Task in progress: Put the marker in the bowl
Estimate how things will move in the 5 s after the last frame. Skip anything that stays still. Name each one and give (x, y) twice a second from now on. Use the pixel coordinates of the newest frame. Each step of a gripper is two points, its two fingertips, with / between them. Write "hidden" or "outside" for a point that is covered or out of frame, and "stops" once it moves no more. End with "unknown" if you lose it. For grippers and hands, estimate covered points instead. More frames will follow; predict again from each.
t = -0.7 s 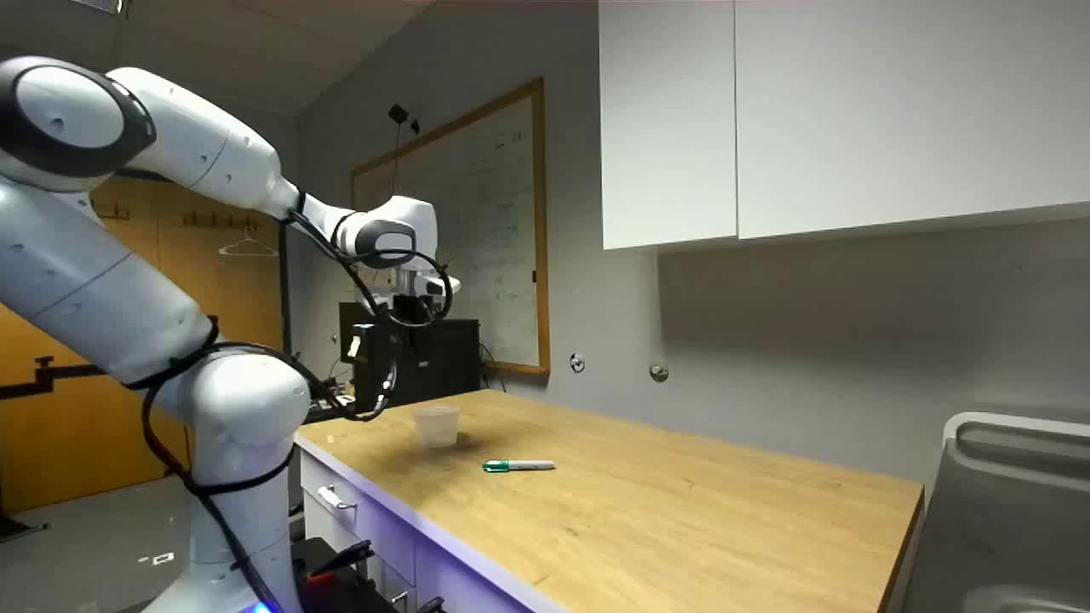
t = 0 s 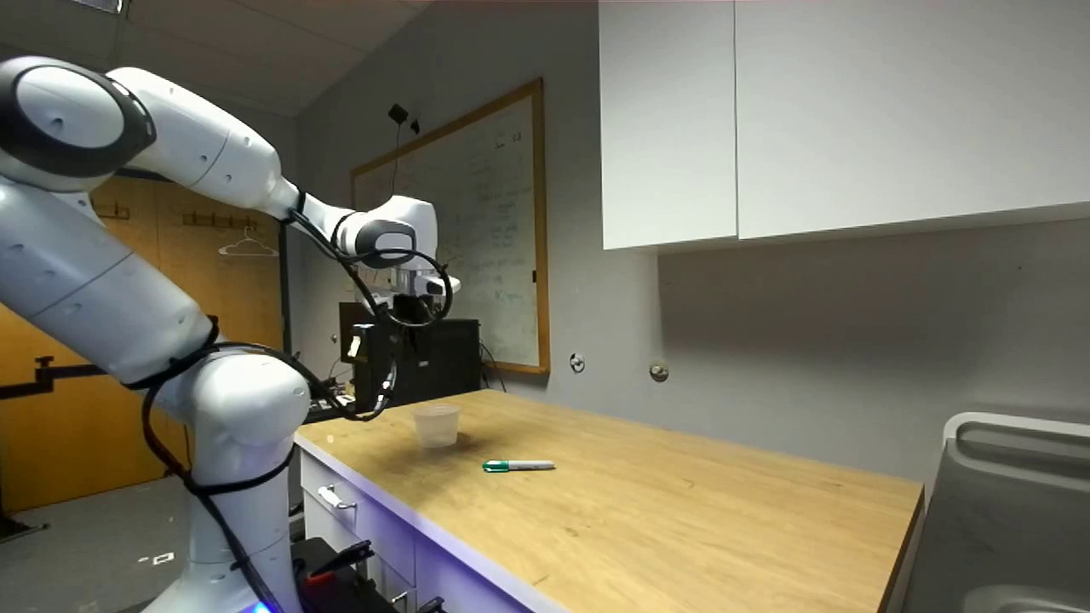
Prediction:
green-capped marker: (518, 465) (518, 465) (518, 465) (518, 465) (518, 465) (518, 465) (518, 465) (514, 457) (498, 417) (475, 379) (466, 377)
gripper: (421, 373)/(408, 358) (426, 377)/(414, 361) (456, 391)/(448, 374) (483, 419)/(480, 402) (497, 442)/(499, 426) (512, 460)/(515, 443) (522, 471)/(525, 456) (525, 467)/(527, 462) (511, 427)/(512, 424) (484, 373)/(483, 370) (479, 370)/(478, 368)

